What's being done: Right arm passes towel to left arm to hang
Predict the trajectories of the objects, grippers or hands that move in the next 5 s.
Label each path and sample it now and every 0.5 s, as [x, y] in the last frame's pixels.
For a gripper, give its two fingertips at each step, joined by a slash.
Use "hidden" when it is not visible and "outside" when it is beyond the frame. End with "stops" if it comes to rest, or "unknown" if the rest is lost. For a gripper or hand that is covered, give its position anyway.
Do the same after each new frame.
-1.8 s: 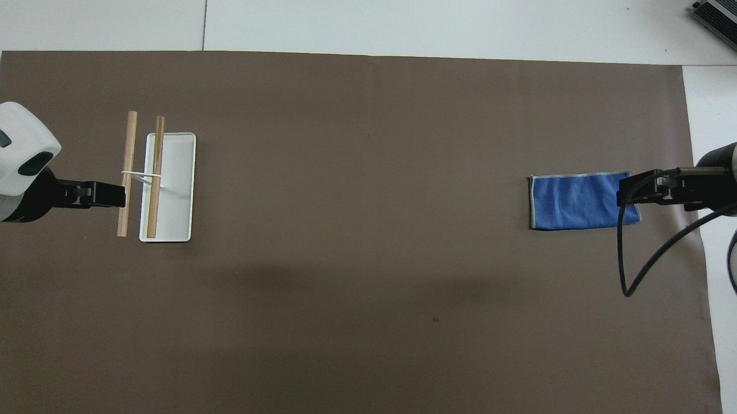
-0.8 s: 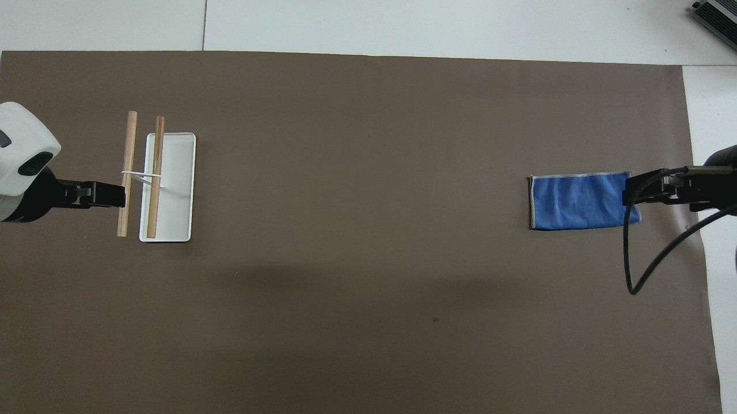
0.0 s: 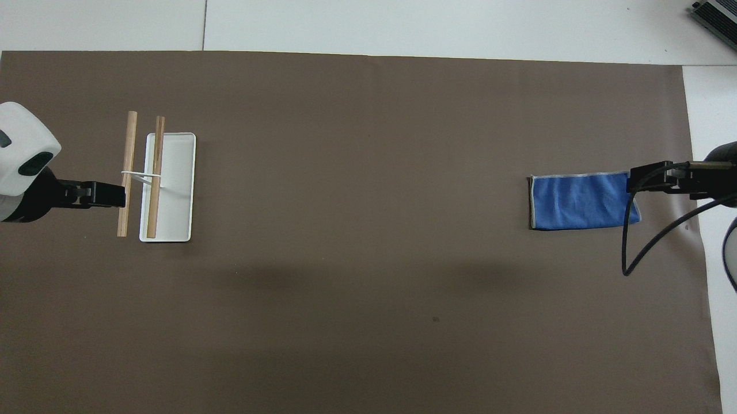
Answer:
blue towel: [583, 201] [583, 201] [583, 201] [583, 201] [583, 201] [583, 201] [584, 199] [585, 198] [570, 190] [525, 172] [477, 158]
robot's right gripper: [693, 192]/[633, 186] [665, 186]/[614, 182] [651, 186]/[607, 184] [624, 187]/[583, 187] [611, 196]/[573, 197] [611, 196]/[573, 198] [602, 195]/[578, 196] [591, 195]/[585, 195] [583, 184]/[576, 185] [538, 167]/[532, 166] [493, 154]/[488, 152]

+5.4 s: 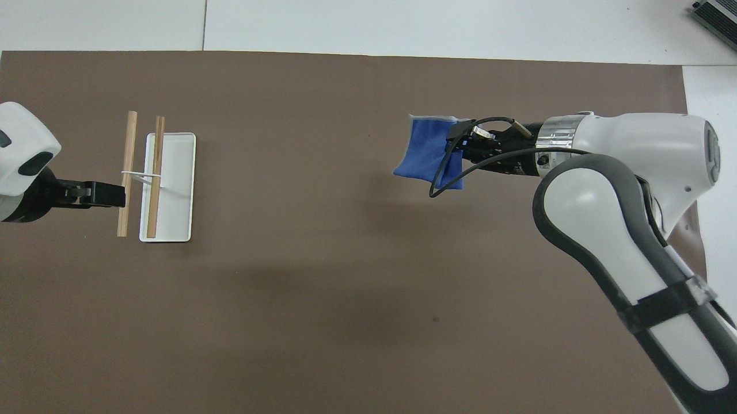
blue towel: [433, 153] [402, 159] [386, 163] [375, 159] [364, 156] [364, 156] [364, 156] [364, 156] [365, 157] [367, 165] [343, 185]
robot's left gripper: [116, 201]/[55, 201] [120, 202]/[58, 202] [157, 177]/[109, 198] [202, 154]/[174, 194] [271, 147]/[262, 195] [312, 149]/[311, 198] [318, 145]/[324, 196] [319, 135]/[328, 186] [336, 154]/[339, 173] [336, 166]/[336, 168] [305, 151]/[305, 152]
robot's right gripper: [450, 150]/[446, 146] [418, 162]/[412, 159] [401, 159]/[396, 156] [395, 158]/[391, 155] [379, 155]/[375, 151] [380, 155]/[376, 150] [380, 155]/[376, 150] [380, 155]/[376, 150] [380, 155]/[376, 150] [381, 155]/[376, 150] [402, 165]/[376, 141]

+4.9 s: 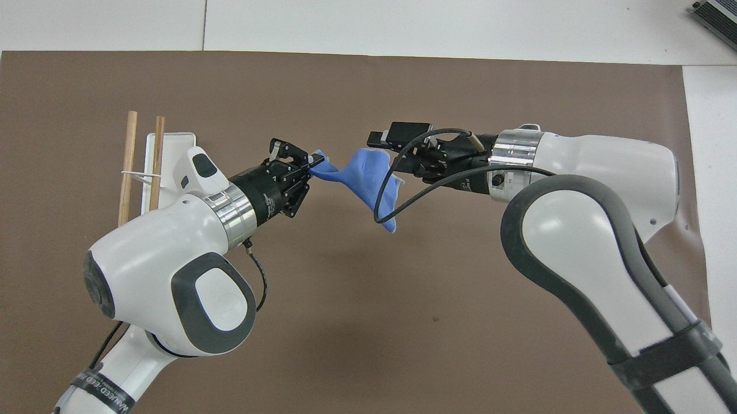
blue towel: [366, 182] [238, 167] [145, 141] [128, 148] [137, 161] [149, 163] stops
robot's left gripper: [314, 155]/[314, 156] [214, 119]/[214, 120] [98, 112]/[98, 113] [57, 123]/[57, 124] [77, 161]/[78, 162] [72, 156]/[88, 182] [51, 146]/[71, 181] [3, 128]/[5, 170] [42, 133]/[8, 169] [110, 174]/[62, 186] [83, 177]/[30, 184]
robot's right gripper: [396, 163]/[374, 141] [427, 160]/[395, 141] [469, 155]/[436, 140] [524, 167]/[483, 160] [566, 182]/[519, 180] [589, 180]/[540, 179] [645, 177]/[590, 172] [678, 172]/[619, 167] [716, 177]/[652, 171] [713, 182]/[647, 173] [702, 196]/[640, 185]

